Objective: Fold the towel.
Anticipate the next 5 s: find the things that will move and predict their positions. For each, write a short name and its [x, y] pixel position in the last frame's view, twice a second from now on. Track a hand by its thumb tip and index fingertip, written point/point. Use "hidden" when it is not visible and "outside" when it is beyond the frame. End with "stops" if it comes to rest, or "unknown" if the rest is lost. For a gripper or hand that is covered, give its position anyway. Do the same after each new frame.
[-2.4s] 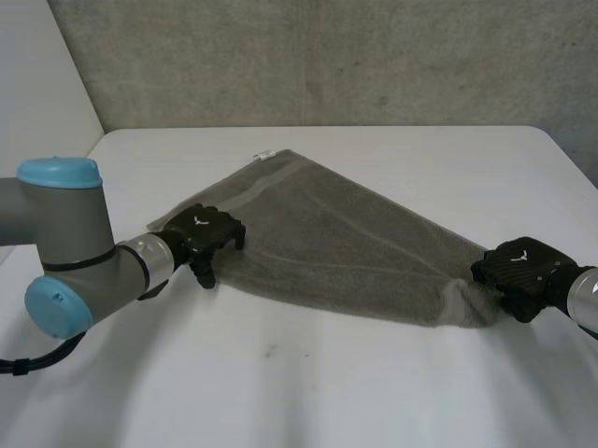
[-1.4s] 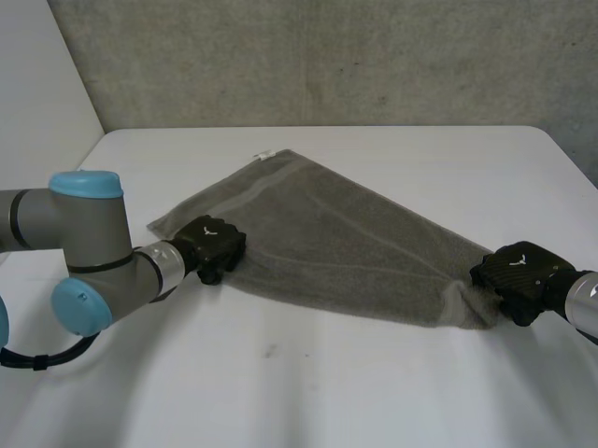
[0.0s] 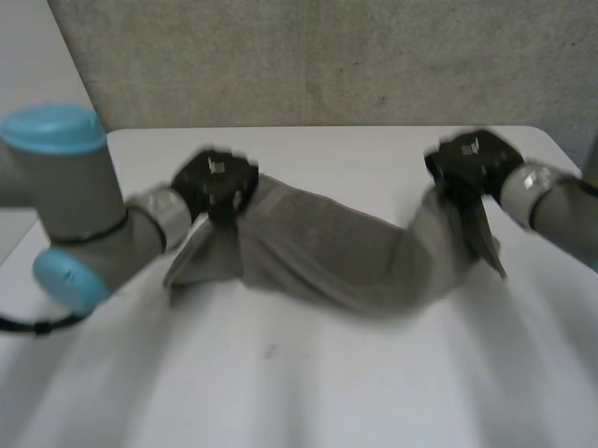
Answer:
gray towel: [341, 245] [366, 189] [377, 185] [378, 149] [380, 169] [364, 200] [332, 267] [314, 264] [314, 265] [321, 254] [330, 214]
left hand: [224, 220]/[246, 205] [187, 120]/[206, 103] [210, 206]/[234, 134] [251, 239]/[271, 189] [222, 196]/[233, 180] [138, 129]/[148, 117] [203, 199]/[215, 189] [207, 179]/[218, 167] [207, 184]/[217, 172] [200, 180]/[210, 167] [182, 140]/[194, 127]
right hand: [461, 201]/[436, 180] [462, 136]/[439, 109] [440, 126]/[415, 97] outside [477, 33]/[447, 9] [500, 88]/[479, 53] [462, 199]/[443, 181] [462, 188]/[434, 118] [439, 238]/[417, 195] [459, 223]/[438, 196] [509, 155]/[486, 127]

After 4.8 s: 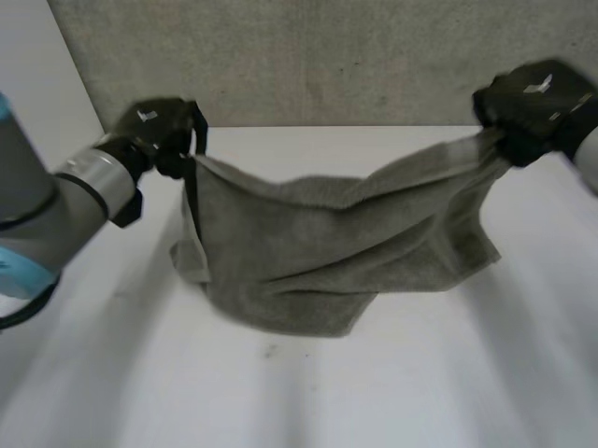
gray towel: [331, 236] [328, 181] [325, 125] [311, 141] [313, 232] [320, 238] [323, 245] [323, 245] [321, 242] [320, 243] [323, 285]
left hand: [190, 169]/[200, 155] [171, 98]/[184, 85] [153, 26]/[168, 14] outside [187, 303]/[207, 286] [193, 288]/[220, 256] [190, 285]/[224, 239] [193, 288]/[217, 263] [172, 275]/[195, 254] [125, 276]/[150, 253] [65, 365]/[101, 330]
right hand: [509, 155]/[486, 127] outside outside outside [498, 245]/[478, 224] [508, 248]/[489, 227] [512, 253]/[496, 232] [510, 257]/[493, 236] [513, 252]/[495, 231] [531, 251]/[511, 229] [589, 294]/[563, 270]

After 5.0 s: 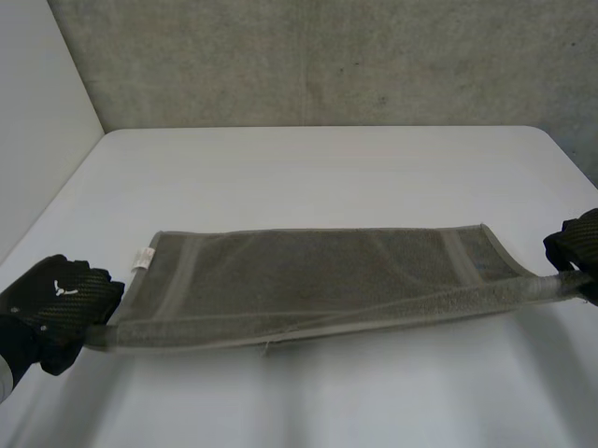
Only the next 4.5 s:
gray towel: [323, 285] [326, 279] [328, 274] [328, 271] [328, 269] [349, 269] [383, 273] [374, 278] [355, 284] [355, 285]
left hand: [65, 365]/[101, 330] [104, 316]/[133, 289] [143, 268]/[165, 248] [158, 247]/[189, 211] [142, 250]/[188, 185] [137, 267]/[184, 193] [145, 294]/[189, 217] [140, 262]/[181, 177] [185, 237]/[231, 149] [211, 250]/[259, 165]
right hand: [589, 294]/[563, 270] [555, 273]/[533, 250] [522, 252]/[502, 230] [507, 237]/[484, 196] [516, 232]/[484, 162] [549, 241]/[523, 185] [594, 259]/[585, 235] [350, 233]/[322, 198] [322, 297]/[280, 249] [454, 325]/[425, 287]

